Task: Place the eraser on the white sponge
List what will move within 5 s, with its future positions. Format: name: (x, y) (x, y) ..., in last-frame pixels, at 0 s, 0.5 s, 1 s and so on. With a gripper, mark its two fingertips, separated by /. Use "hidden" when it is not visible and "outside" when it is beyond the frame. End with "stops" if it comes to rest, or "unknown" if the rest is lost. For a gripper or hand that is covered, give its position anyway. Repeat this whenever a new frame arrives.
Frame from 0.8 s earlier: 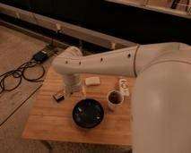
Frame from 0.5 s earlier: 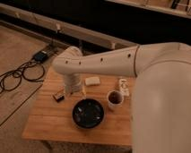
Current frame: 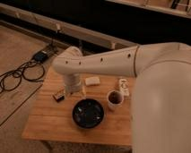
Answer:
robot's right gripper: (67, 101)/(85, 99) (67, 101)/(85, 99) (67, 101)/(85, 99) (67, 99)/(85, 97) (63, 93)/(80, 93) (61, 88)/(76, 90) (60, 86)/(73, 91) stops

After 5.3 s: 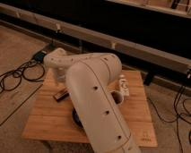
black eraser with orange label: (63, 95) (63, 95) (63, 95) (63, 95) (62, 94) (65, 89) (71, 82) (81, 77) (88, 75) (90, 75) (91, 76)
robot's right gripper: (58, 88)/(71, 92) (57, 90)/(70, 94) (57, 90)/(70, 95) (57, 94)/(70, 98) (60, 95)/(66, 96) (64, 91)/(65, 91) (72, 83)/(73, 83) (82, 79)/(83, 79) (89, 77)/(90, 77) (92, 78)/(93, 78) (89, 80)/(95, 81)

